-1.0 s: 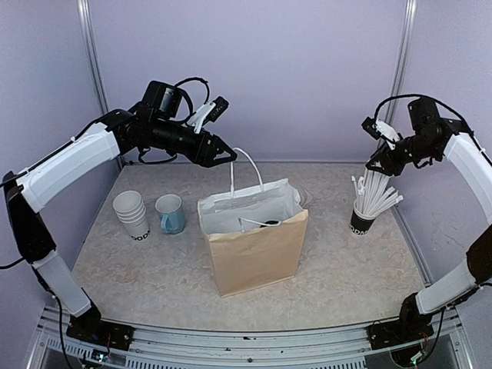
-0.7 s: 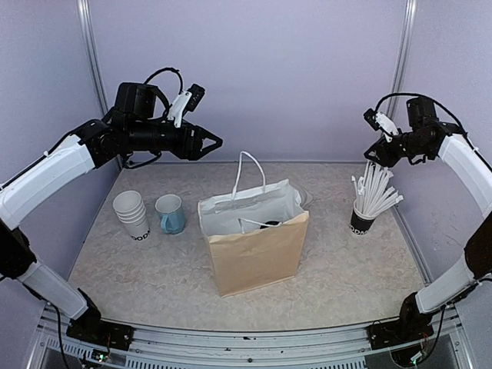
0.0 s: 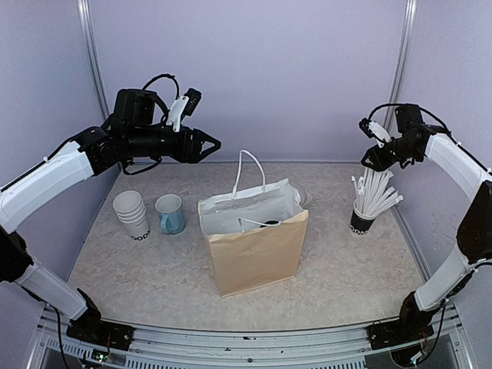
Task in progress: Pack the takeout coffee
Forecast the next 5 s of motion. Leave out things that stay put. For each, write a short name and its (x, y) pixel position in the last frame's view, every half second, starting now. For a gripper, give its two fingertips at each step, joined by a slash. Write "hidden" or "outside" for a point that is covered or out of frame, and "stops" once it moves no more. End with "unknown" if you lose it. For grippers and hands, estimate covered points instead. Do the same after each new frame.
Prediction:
white paper-wrapped straw: (364, 198) (364, 184) (365, 164) (366, 145) (334, 156) (302, 168) (272, 200) (242, 225) stops
robot's left gripper: (205, 140)/(220, 145) (208, 142)/(222, 147) (207, 144)/(221, 148) (195, 137)/(210, 141) (192, 143)/(207, 145) (184, 148)/(200, 151) (182, 151)/(198, 154) (170, 154)/(193, 159) (153, 142)/(175, 145) (154, 145)/(172, 146) (156, 146)/(173, 147)
robot's right gripper: (363, 162)/(369, 158) (364, 161)/(365, 160) (368, 139)/(368, 139) (382, 99)/(382, 99) (328, 91)/(328, 91) (290, 119)/(290, 119) (254, 175)/(254, 172) (256, 164)/(253, 146) (360, 164)/(367, 155) (384, 176)/(392, 170) (386, 185)/(392, 181)

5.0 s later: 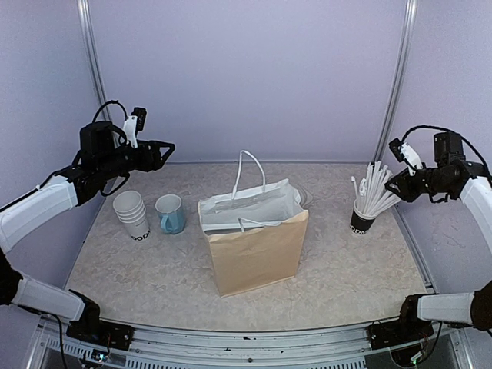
white paper-wrapped straw: (374, 208) (374, 208) (373, 203) (366, 179) (350, 153) (318, 165) (292, 181) (282, 203) (278, 219) stops
robot's left gripper: (156, 146)/(173, 147) (157, 146)/(173, 147) (158, 146)/(174, 147) (157, 149)/(172, 149) (155, 150)/(170, 150) (153, 152)/(169, 152) (154, 156)/(168, 155) (155, 157)/(169, 156) (154, 157)/(168, 155) (160, 150)/(171, 150) (149, 131)/(175, 135)
robot's right gripper: (386, 185)/(392, 181) (387, 189)/(392, 186) (389, 173)/(389, 173) (391, 153)/(391, 153) (391, 111)/(391, 111) (353, 122)/(353, 122) (304, 150)/(304, 150) (289, 166)/(289, 166) (243, 207)/(237, 179) (294, 153)/(296, 128) (364, 151)/(386, 138)

